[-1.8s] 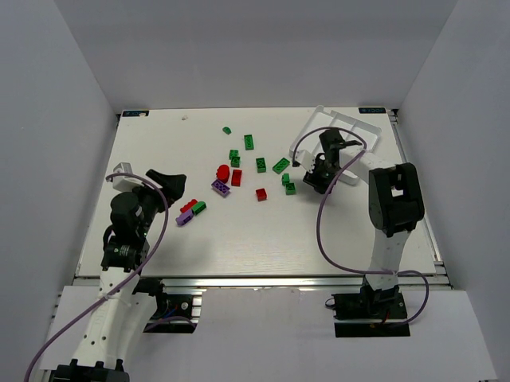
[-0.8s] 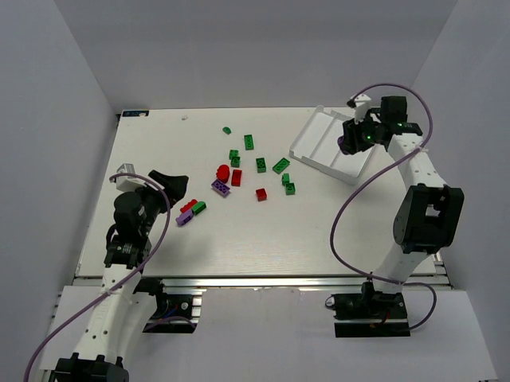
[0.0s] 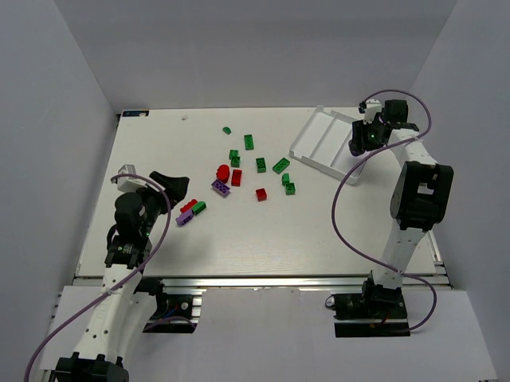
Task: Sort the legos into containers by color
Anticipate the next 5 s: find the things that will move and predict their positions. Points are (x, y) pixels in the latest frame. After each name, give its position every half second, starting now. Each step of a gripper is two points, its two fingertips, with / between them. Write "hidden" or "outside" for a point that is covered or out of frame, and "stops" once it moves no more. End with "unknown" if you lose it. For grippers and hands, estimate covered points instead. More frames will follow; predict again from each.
robot's left gripper: (170, 190)/(187, 178) (174, 194)/(186, 184) (169, 214)/(185, 200) (174, 220)/(197, 215) (173, 214)/(194, 215) (178, 213)/(192, 215) (179, 212)/(192, 214) (177, 213)/(193, 214) (178, 218)/(192, 216) stops
robot's right gripper: (351, 148)/(362, 146) (347, 150)/(360, 146) (329, 163)/(336, 154) (326, 169)/(333, 160) stops

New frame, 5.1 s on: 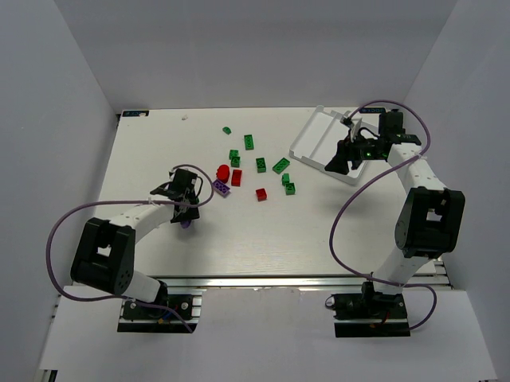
purple lego brick: (186, 220) (188, 217) (199, 207) (228, 194) (251, 186) (262, 182) (264, 182) (266, 182) (265, 189) (266, 192) (289, 172)
rounded red lego brick: hidden hidden hidden hidden (272, 174) (272, 182) (274, 197) (275, 213) (276, 221) stops
green lego brick: hidden hidden (202, 189) (232, 174) (257, 165) (271, 172) (277, 193) (282, 213) (285, 226) stops
robot's left gripper: (181, 219)/(193, 216) (183, 216)/(192, 215) (196, 206)/(203, 204) (233, 190)/(237, 189) (254, 182)/(252, 178) (265, 181)/(263, 177) (267, 183)/(265, 179) (268, 189)/(266, 184) (270, 189)/(269, 184) (264, 195)/(263, 192) (267, 189)/(268, 189)
robot's right gripper: (325, 168)/(333, 159) (325, 168)/(333, 160) (325, 168)/(331, 161) (294, 182)/(296, 174) (284, 186)/(277, 167) (275, 177)/(266, 157) (275, 174)/(267, 157) (272, 176)/(264, 162) (273, 184)/(263, 167) (274, 164)/(269, 160) (284, 142)/(277, 138)

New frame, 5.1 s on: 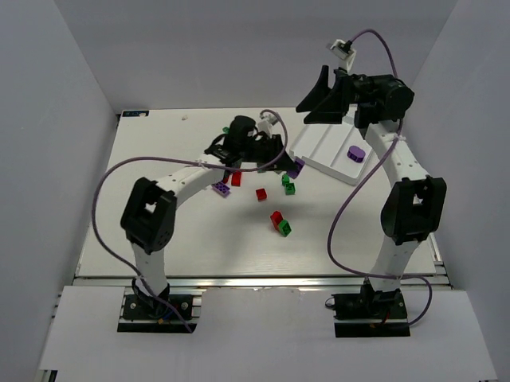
purple lego brick: (295, 167) (331, 159) (341, 159) (344, 162) stops
robot's left gripper: (293, 169)/(297, 168) (336, 161)/(340, 161) (339, 159)/(343, 158) (342, 155)/(351, 154) (326, 154)/(346, 154) (221, 130)/(246, 124) (186, 175)/(210, 164) (183, 191)/(206, 178) (184, 193)/(207, 180) (188, 193)/(210, 180) (206, 189)/(226, 179)
robot's right gripper: (303, 118)/(296, 108) (315, 121)/(307, 106) (313, 131)/(305, 120) (314, 137)/(307, 125) (315, 123)/(309, 99) (294, 51)/(322, 27) (294, 208)/(306, 192) (286, 230)/(300, 214) (278, 231)/(291, 215) (279, 232)/(288, 221) (279, 231)/(283, 224)

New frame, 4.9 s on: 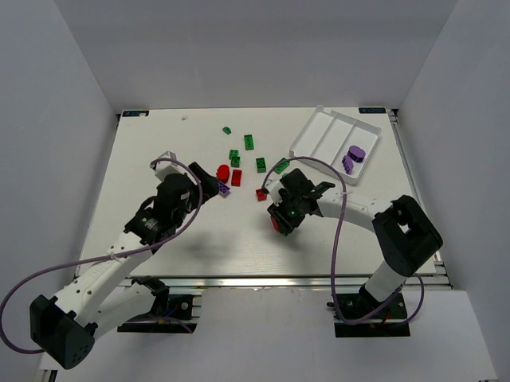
rounded red lego brick: (276, 222) (266, 208) (258, 204) (257, 204) (253, 199) (248, 192) (246, 187) (250, 185) (262, 178) (286, 159) (314, 144)
green lego brick: (284, 228) (273, 214) (265, 213) (263, 213) (266, 209) (272, 201) hidden hidden (297, 146) hidden hidden
robot's left gripper: (196, 191)/(217, 179) (233, 193)/(249, 190) (239, 186)/(249, 197) (250, 196)/(255, 211) (259, 202)/(261, 210) (257, 200)/(260, 208) (246, 187)/(251, 194) (245, 185)/(251, 190) (252, 186)/(257, 188) (266, 178)/(271, 180) (290, 156)/(295, 156)
robot's right gripper: (280, 230)/(285, 224) (268, 218)/(268, 208) (259, 216)/(256, 208) (258, 217)/(254, 209) (257, 216)/(253, 208) (257, 215)/(254, 207) (269, 206)/(269, 199) (290, 158)/(297, 153) (304, 136)/(312, 135) (299, 136)/(314, 134) (337, 112)/(337, 112)

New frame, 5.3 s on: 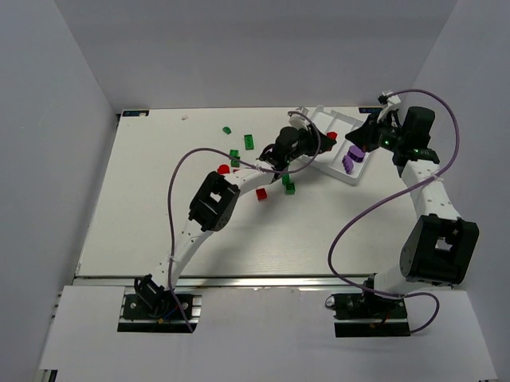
rounded red lego brick: (329, 141) (327, 141) (324, 147) (321, 154) (320, 154) hidden hidden hidden hidden hidden (320, 154)
robot's left gripper: (328, 141)/(334, 140) (324, 140)/(331, 139) (322, 142)/(333, 141) (321, 142)/(325, 142) (265, 134)/(281, 134) (201, 188)/(224, 180) (187, 202)/(208, 190) (187, 204)/(208, 192) (188, 205)/(209, 192) stops
robot's right gripper: (346, 135)/(346, 135) (348, 138)/(348, 138) (347, 140)/(347, 140) (339, 147)/(343, 144) (310, 153)/(316, 144) (285, 172)/(298, 164) (284, 184)/(298, 179) (279, 183)/(291, 179) (282, 179)/(287, 177) (285, 151)/(290, 148) (310, 119)/(316, 119)

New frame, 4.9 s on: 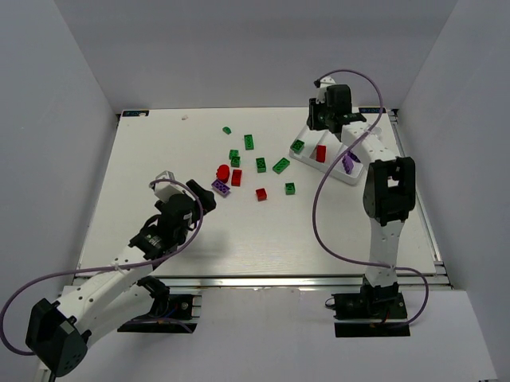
robot's left gripper: (190, 205)/(211, 193) (192, 206)/(213, 195) (198, 207)/(220, 197) (199, 183)/(210, 177) (224, 136)/(238, 127) (221, 129)/(233, 119) (215, 133)/(225, 123) (221, 129)/(228, 121) (225, 129)/(230, 124) (225, 134)/(232, 129) (226, 135)/(232, 132)
robot's right gripper: (308, 123)/(313, 122) (311, 123)/(317, 123) (301, 126)/(316, 123) (291, 139)/(295, 132) (295, 160)/(300, 154) (298, 167)/(304, 161) (302, 166)/(308, 160) stops

